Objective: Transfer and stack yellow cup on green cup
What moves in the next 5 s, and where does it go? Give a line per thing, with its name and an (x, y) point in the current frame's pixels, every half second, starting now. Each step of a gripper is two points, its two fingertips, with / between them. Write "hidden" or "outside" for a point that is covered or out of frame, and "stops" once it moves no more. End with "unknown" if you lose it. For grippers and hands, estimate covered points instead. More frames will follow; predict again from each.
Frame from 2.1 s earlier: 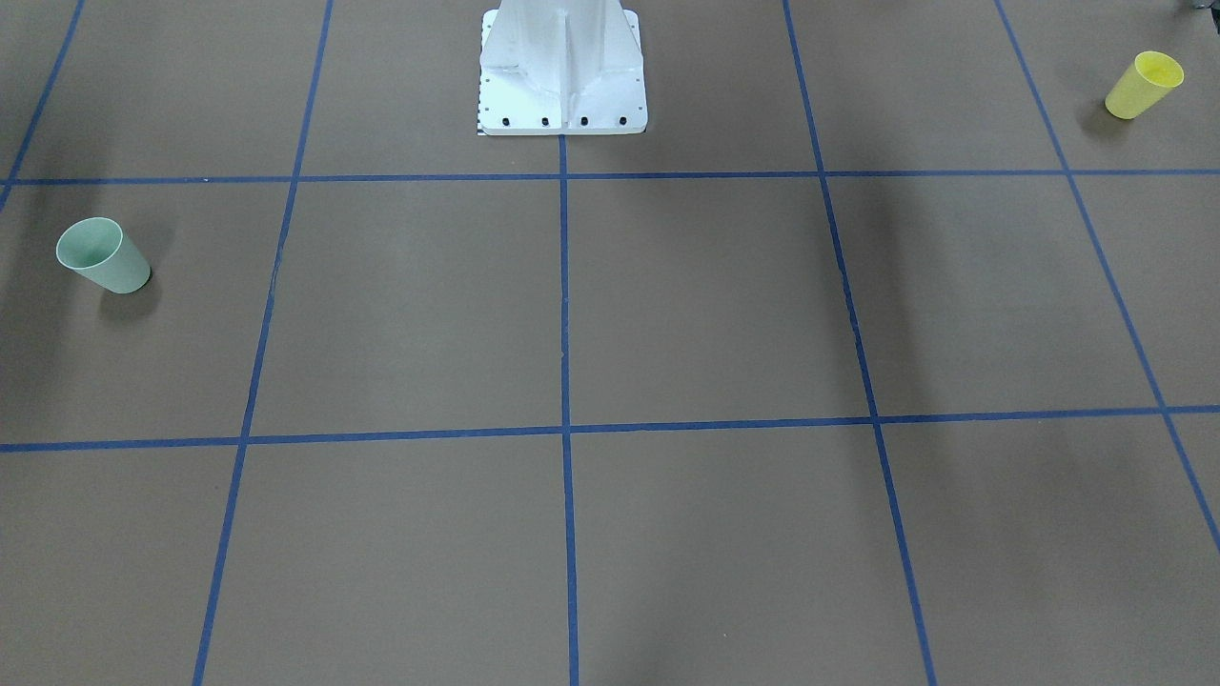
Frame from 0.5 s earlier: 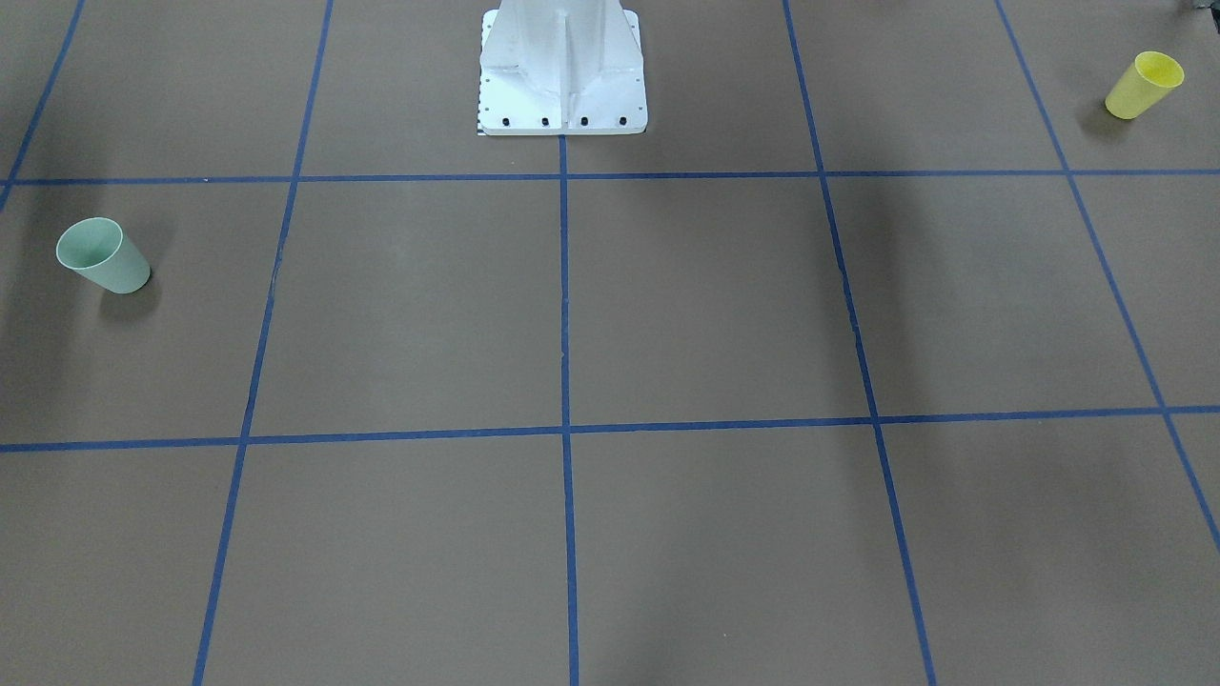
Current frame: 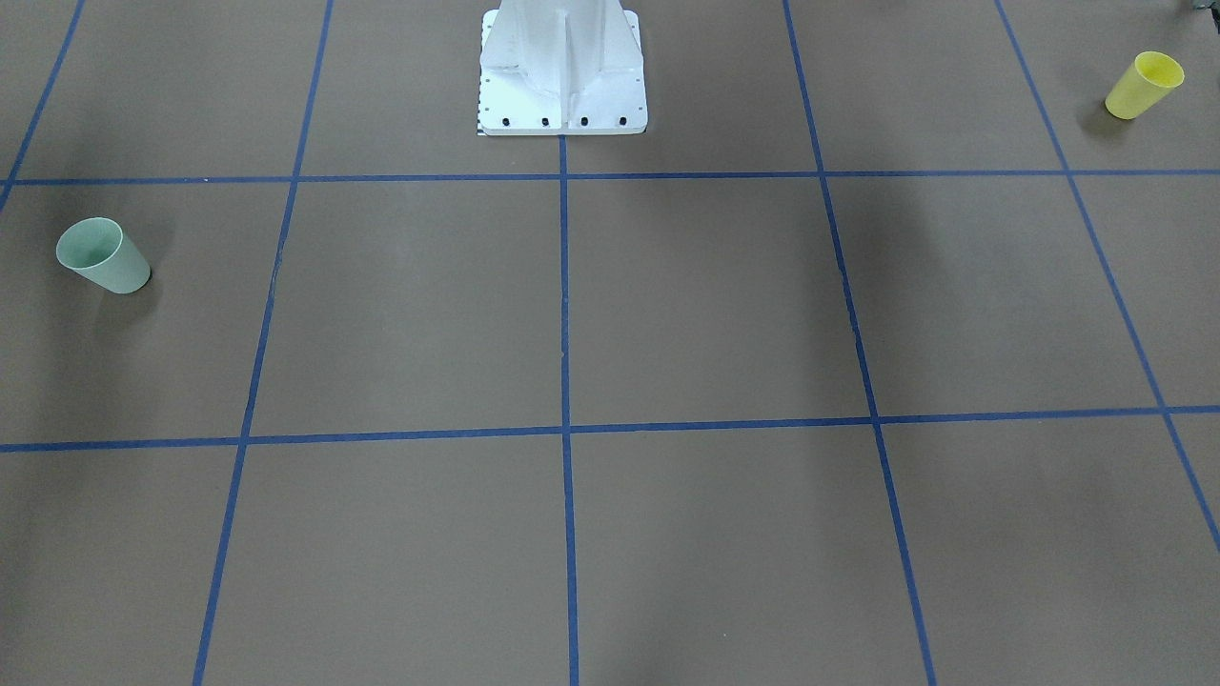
robot's left gripper: outside outside outside outside/(1212, 211) (1147, 131)/(1148, 189) (1103, 105)/(1115, 161) (1067, 95)/(1087, 148) (1078, 83)/(1107, 131) (1104, 79)/(1134, 125) (1108, 83)/(1140, 126) (1123, 82)/(1156, 124)
robot's right gripper: outside (11, 296)/outside (171, 305)/(87, 344) (251, 302)/(172, 342) (268, 300)/(190, 341) (270, 300)/(193, 341) (271, 299)/(194, 341) (277, 298)/(201, 340) (289, 295)/(213, 337) (293, 294)/(218, 337) (306, 291)/(234, 336)

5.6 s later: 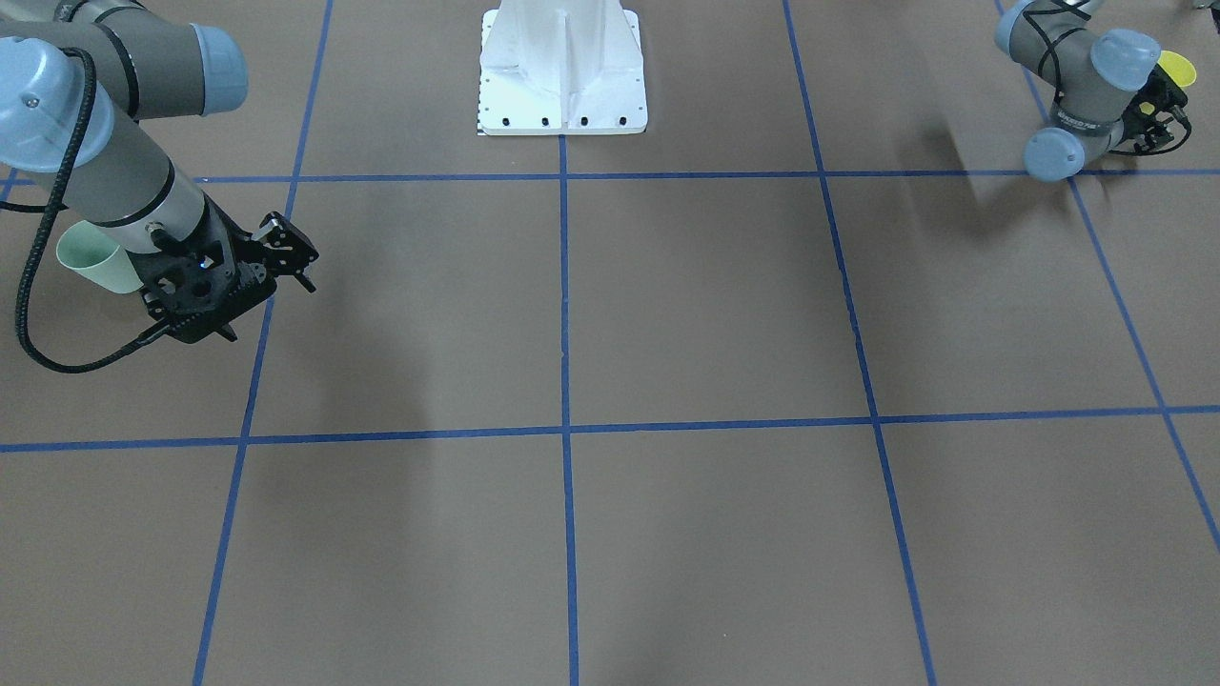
robot's left gripper: (1130, 80)/(1164, 120) (1125, 74)/(1161, 113) (1134, 63)/(1172, 100) (1143, 56)/(1183, 92) (1143, 55)/(1183, 91) (1143, 57)/(1181, 91) (1148, 59)/(1178, 87) (1164, 49)/(1191, 76) (1203, 8)/outside (1215, 5)/outside outside

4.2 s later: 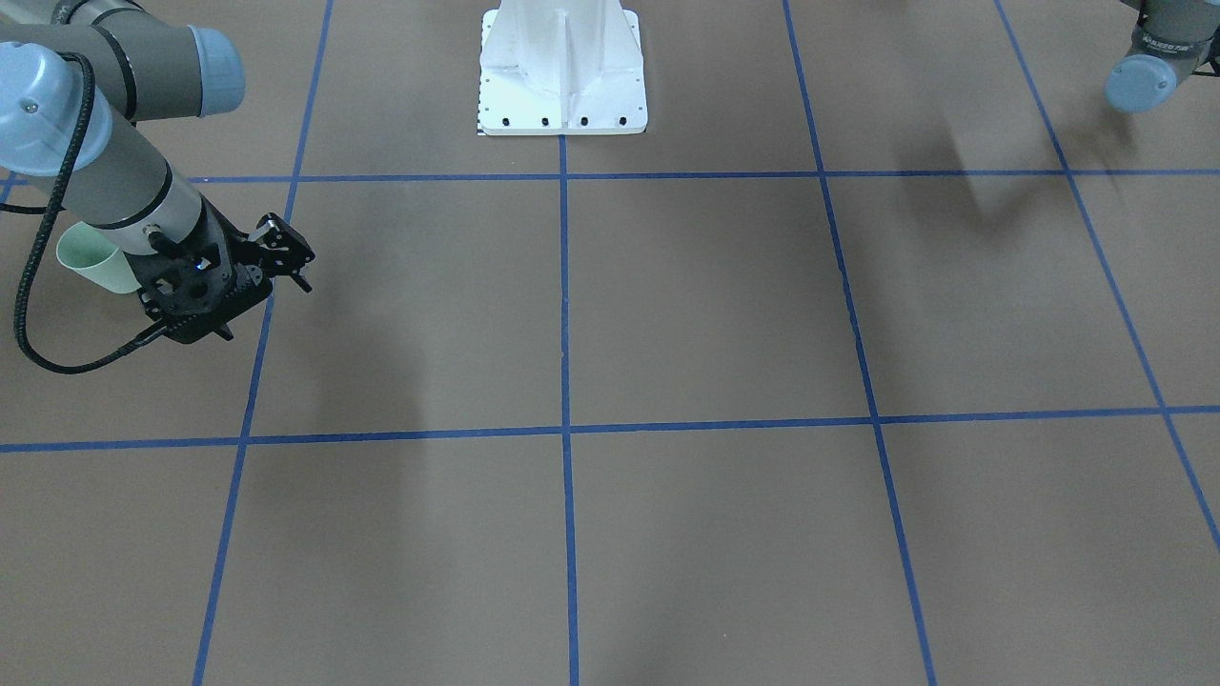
yellow cup: hidden hidden hidden hidden (1129, 312) (1017, 348) (894, 348) (779, 316) (689, 283) (600, 251) (598, 252)
robot's left gripper: outside outside outside (1214, 244)/(1206, 290) (1173, 321)/(1144, 361) (1084, 367)/(1044, 397) (905, 372)/(851, 380) (794, 342)/(739, 328) (661, 301)/(610, 272) (602, 288)/(561, 247) (596, 292)/(562, 248)
robot's right gripper: (305, 290)/(233, 334) (301, 290)/(229, 334) (295, 294)/(223, 337) (271, 302)/(193, 345) (249, 305)/(166, 346) (211, 314)/(121, 349) (198, 316)/(108, 348) (201, 318)/(111, 348) (244, 317)/(158, 348) (291, 309)/(210, 343) (344, 307)/(265, 344)

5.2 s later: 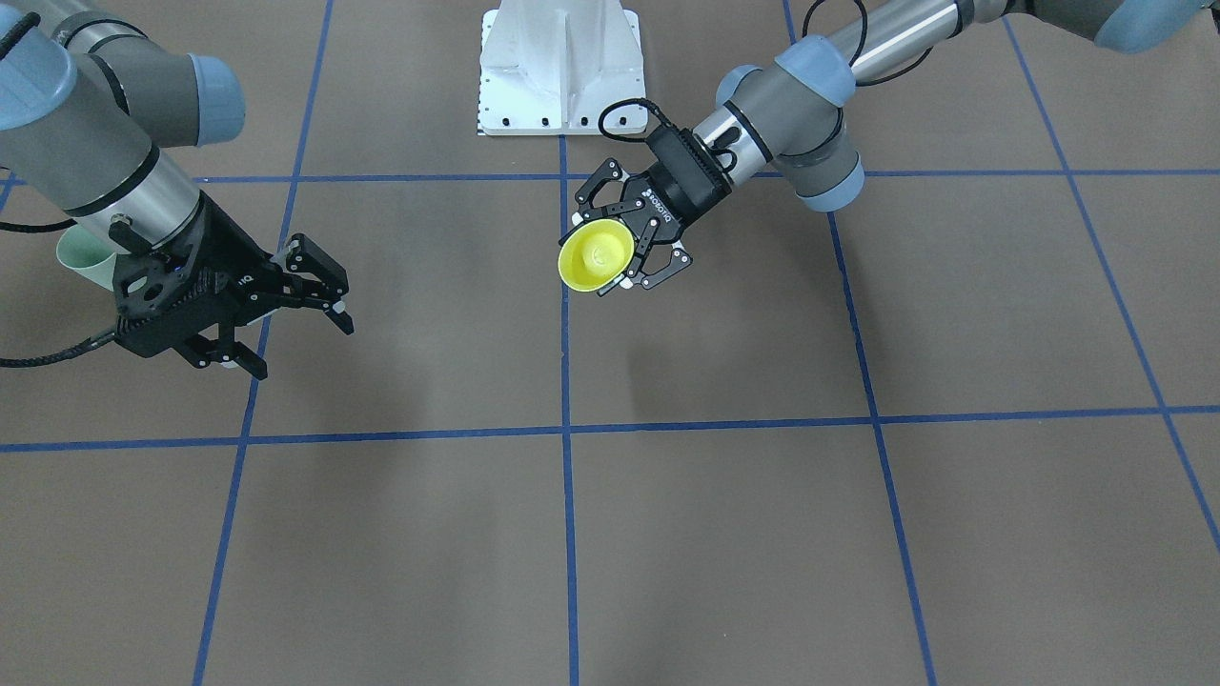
yellow cup: (599, 253) (606, 255) (612, 257) (615, 250) (612, 236) (596, 236) (582, 234) (572, 229) (560, 226) (552, 231) (552, 232)
robot's left gripper: (597, 292)/(563, 248) (592, 291)/(558, 246) (597, 289)/(566, 242) (613, 291)/(585, 241) (604, 272)/(582, 221) (585, 272)/(563, 222) (573, 274)/(551, 223) (565, 267)/(545, 217) (550, 261)/(530, 211) (544, 269)/(524, 220) (539, 267)/(519, 217)
robot's right gripper: (351, 329)/(271, 370) (409, 347)/(336, 387) (485, 308)/(418, 343) (532, 275)/(467, 308) (541, 257)/(477, 286) (552, 244)/(488, 272) (558, 238)/(495, 265) (555, 240)/(498, 264) (552, 243)/(503, 262) (546, 245)/(511, 258) (540, 248)/(512, 258)

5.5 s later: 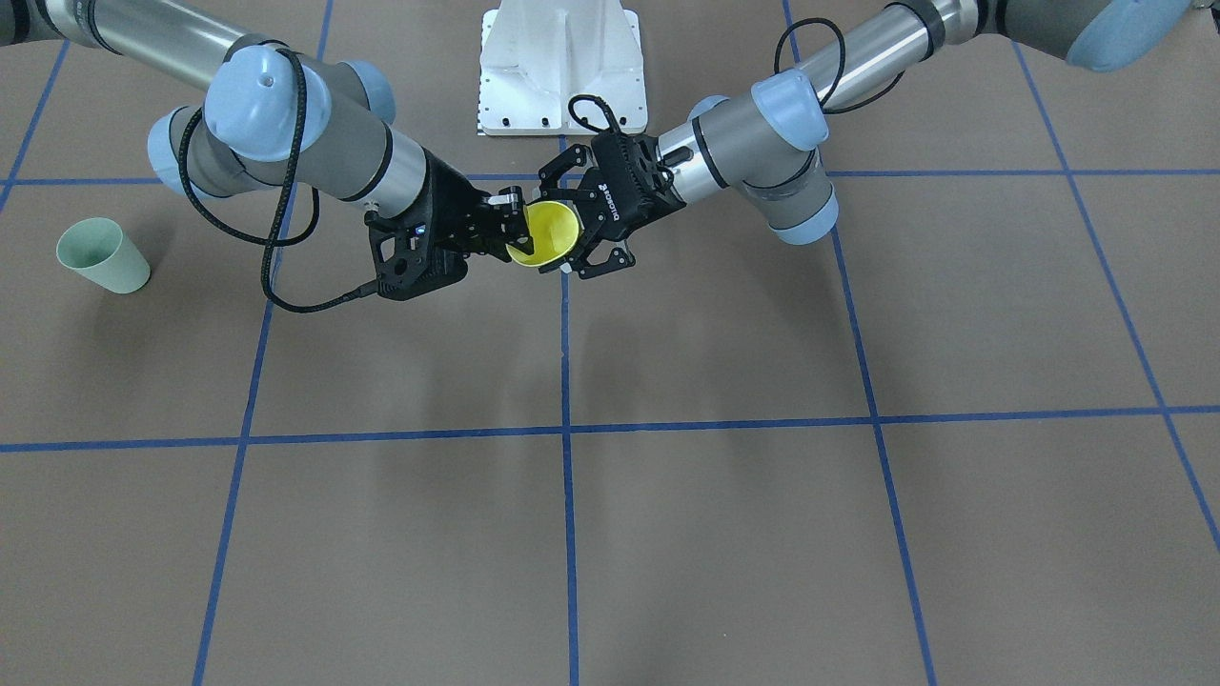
yellow cup: (551, 232) (550, 232) (549, 232) (549, 232) (541, 235) (533, 238) (524, 240) (483, 259) (442, 278) (363, 316) (274, 360)
robot's left gripper: (540, 268)/(520, 218) (540, 268)/(521, 218) (539, 267)/(519, 217) (539, 267)/(520, 217) (544, 272)/(517, 204) (545, 271)/(516, 202) (547, 267)/(517, 197) (548, 260)/(517, 189) (563, 273)/(530, 203) (664, 357)/(615, 297) (811, 441)/(742, 399)
robot's right gripper: (532, 248)/(510, 256) (526, 249)/(514, 254) (523, 250)/(515, 253) (518, 252)/(515, 253) (518, 251)/(515, 252) (517, 250)/(515, 251) (496, 254)/(493, 255) (476, 262)/(473, 263) (421, 288)/(418, 289) (355, 323)/(353, 324) (251, 382)/(248, 383)

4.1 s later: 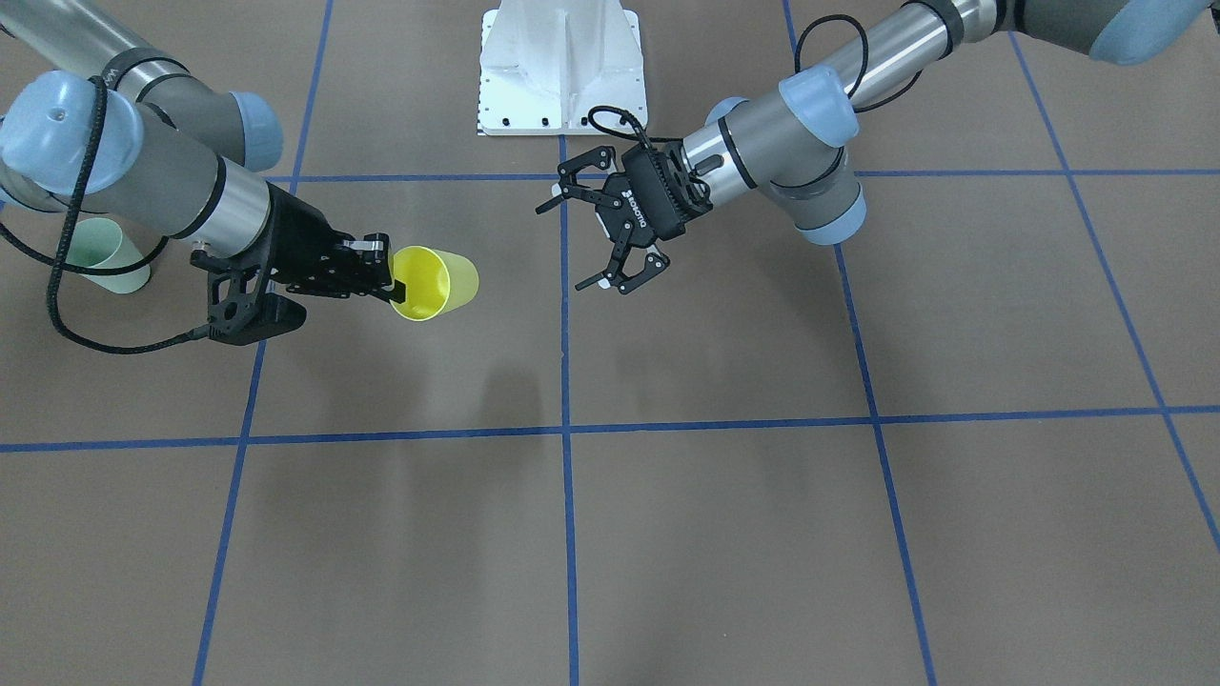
yellow cup: (433, 282) (344, 326) (255, 369) (176, 344) (98, 303) (48, 271) (50, 258) (52, 241) (51, 233) stops
robot's left gripper: (575, 284)/(540, 215) (697, 378)/(643, 321) (835, 453)/(763, 416) (963, 494)/(878, 478) (1062, 495)/(970, 486) (1126, 489)/(1029, 477) stops
robot's right gripper: (405, 296)/(403, 297) (337, 333)/(334, 334) (226, 391)/(223, 393) (109, 373)/(105, 375) (32, 325)/(28, 326) (0, 279)/outside (3, 270)/outside (13, 255)/(10, 256) (6, 246)/(3, 247) stops

